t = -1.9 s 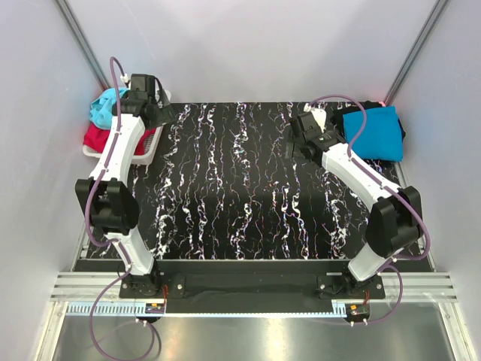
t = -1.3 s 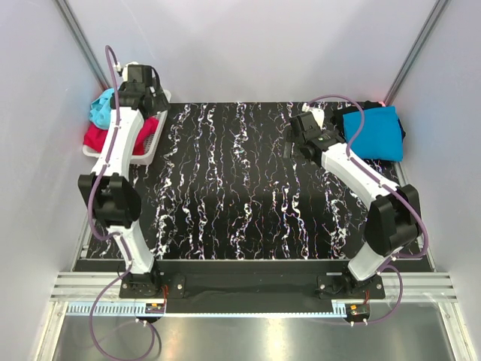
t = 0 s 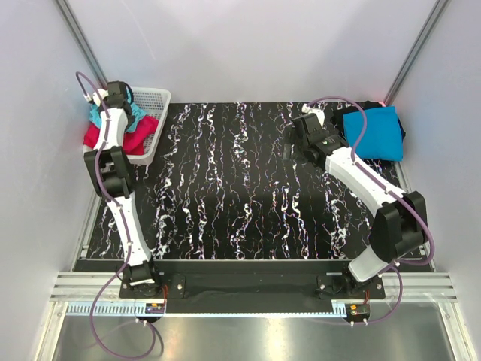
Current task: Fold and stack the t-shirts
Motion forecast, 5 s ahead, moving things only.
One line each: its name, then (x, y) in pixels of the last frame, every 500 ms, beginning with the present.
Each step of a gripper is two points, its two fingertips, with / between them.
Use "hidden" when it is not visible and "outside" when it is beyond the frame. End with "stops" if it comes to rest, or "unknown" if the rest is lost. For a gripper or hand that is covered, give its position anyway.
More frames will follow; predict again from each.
turquoise t-shirt: (117, 113) (118, 110) (135, 115) (177, 124) (208, 165) (233, 214) (236, 219) (236, 219) (236, 219) (234, 216) (231, 208)
robot's left gripper: (121, 131)/(125, 127) (133, 121)/(133, 121) (135, 93)/(135, 93) (186, 100)/(186, 100) (161, 103)/(192, 100) (173, 142)/(201, 139) (196, 196)/(218, 194) (222, 253)/(242, 260) (233, 253)/(256, 259) (222, 245)/(245, 247) (199, 237)/(221, 232)
robot's right gripper: (289, 154)/(311, 156) (287, 156)/(308, 159) (286, 160)/(307, 162) (290, 159)/(311, 163) (316, 149)/(337, 158) (309, 157)/(327, 163) (297, 209)/(313, 210) (295, 215)/(310, 217) (291, 213)/(307, 214) (288, 214)/(304, 216) (278, 216)/(293, 217)

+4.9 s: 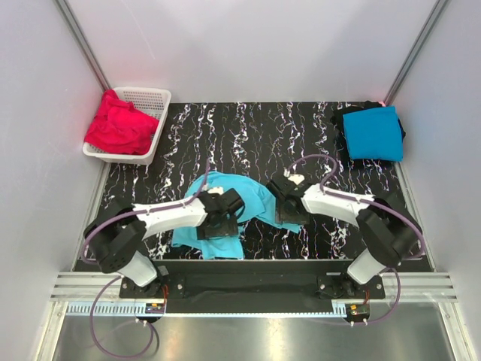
turquoise t-shirt: (230, 211) (233, 201) (234, 194) stops
robot's left gripper: (208, 238)/(230, 234) (185, 232)/(208, 225) (171, 220)/(193, 213) (165, 217)/(188, 208) (165, 217)/(188, 209) (164, 220)/(188, 212) (163, 221)/(187, 213) (163, 221)/(187, 213) (164, 224)/(187, 216) (179, 252)/(202, 247) (190, 243)/(211, 238)
robot's right gripper: (283, 222)/(298, 223) (298, 196)/(306, 198) (322, 193)/(329, 195) (321, 188)/(332, 192) (316, 194)/(327, 198) (315, 199)/(321, 202) (317, 195)/(326, 199) (317, 195)/(323, 198) (322, 196)/(322, 196) stops

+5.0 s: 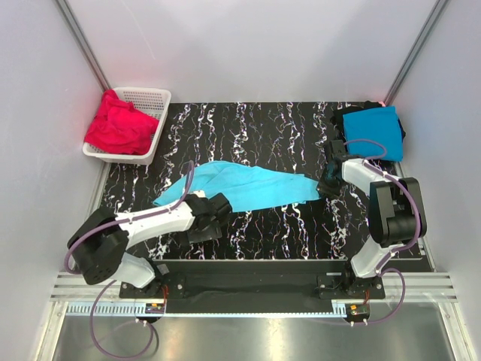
robot's left gripper: (190, 243)/(211, 238) (188, 238)/(203, 233) (189, 227)/(189, 227) (171, 207)/(195, 198) (170, 213)/(191, 205) (177, 240)/(197, 233) (186, 241)/(203, 234) (183, 232)/(199, 225) (186, 231)/(191, 229) stops

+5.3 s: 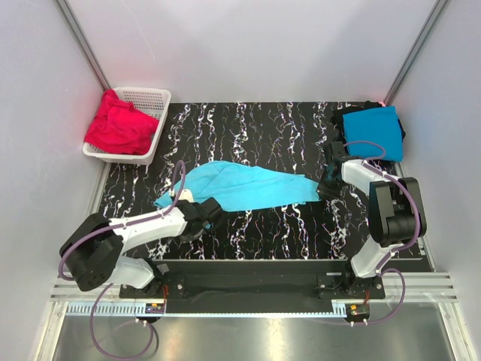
turquoise t-shirt: (234, 191) (234, 191) (238, 191) (246, 190) (249, 182) (241, 165) (232, 142) (231, 160) (238, 188) (245, 180) (243, 166)
robot's left gripper: (188, 235)/(189, 234) (190, 223)/(190, 223) (183, 200)/(183, 200) (157, 179)/(157, 179) (137, 150)/(137, 150) (131, 101)/(131, 101) (115, 85)/(115, 85) (19, 103)/(19, 103) (194, 77)/(194, 77) (188, 118)/(188, 118) (171, 99)/(171, 99)
robot's right gripper: (322, 198)/(322, 198) (323, 198)/(323, 198) (330, 179)/(330, 179) (355, 160)/(355, 160) (369, 147)/(369, 147) (371, 113)/(371, 113) (366, 98)/(366, 98) (399, 105)/(399, 105) (315, 116)/(315, 116) (312, 123)/(312, 123) (335, 111)/(335, 111)

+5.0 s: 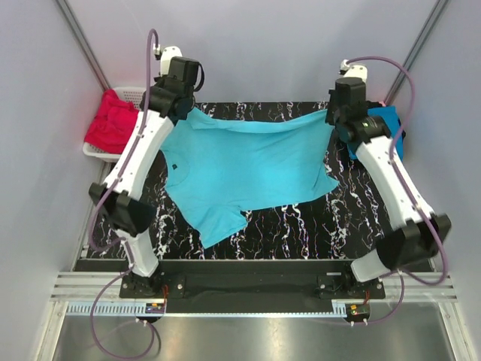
turquoise t-shirt: (243, 165) (239, 149) (249, 156) (256, 164) (252, 174) (248, 184) (246, 185) (248, 174) stops
robot's left gripper: (171, 99)/(171, 99) (101, 109)/(101, 109) (111, 101)/(111, 101) (122, 96)/(122, 96) (73, 104)/(73, 104) (156, 91)/(156, 91) (181, 125)/(181, 125) (168, 123)/(189, 118) (186, 136)/(210, 128) (199, 203)/(223, 198) (198, 202)/(222, 197)
robot's right gripper: (335, 111)/(335, 111) (378, 110)/(378, 110) (383, 105)/(383, 105) (388, 104)/(388, 104) (403, 109)/(403, 109) (337, 109)/(337, 109) (324, 123)/(324, 123) (307, 121)/(316, 122) (315, 140)/(324, 142) (320, 180)/(327, 181) (338, 186)/(338, 186)

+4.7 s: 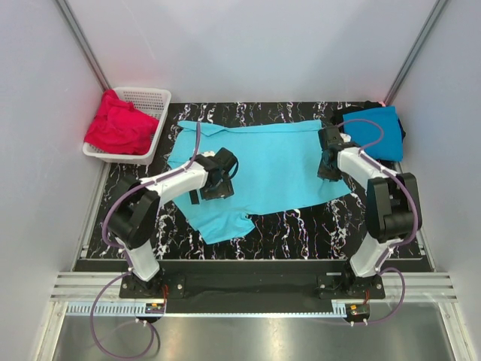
turquoise t-shirt: (248, 174) (251, 175) (255, 176) (256, 176) (256, 176) (255, 178) (255, 181) (255, 185) (257, 190) (258, 196) (259, 196)
robot's left gripper: (199, 202)/(223, 197) (197, 203)/(221, 197) (196, 199)/(220, 194) (193, 203)/(218, 198) (196, 197)/(220, 190) (201, 188)/(223, 183) (199, 191)/(221, 185) (197, 202)/(220, 196) (197, 212)/(220, 204) (195, 218)/(218, 210) (196, 162)/(220, 153)
robot's right gripper: (326, 178)/(330, 180) (339, 187)/(339, 187) (351, 204)/(351, 204) (353, 180)/(353, 180) (334, 184)/(334, 184) (319, 178)/(328, 181) (317, 185)/(327, 189) (320, 203)/(330, 206) (325, 204)/(335, 207) (325, 182)/(336, 186) (325, 158)/(336, 162)

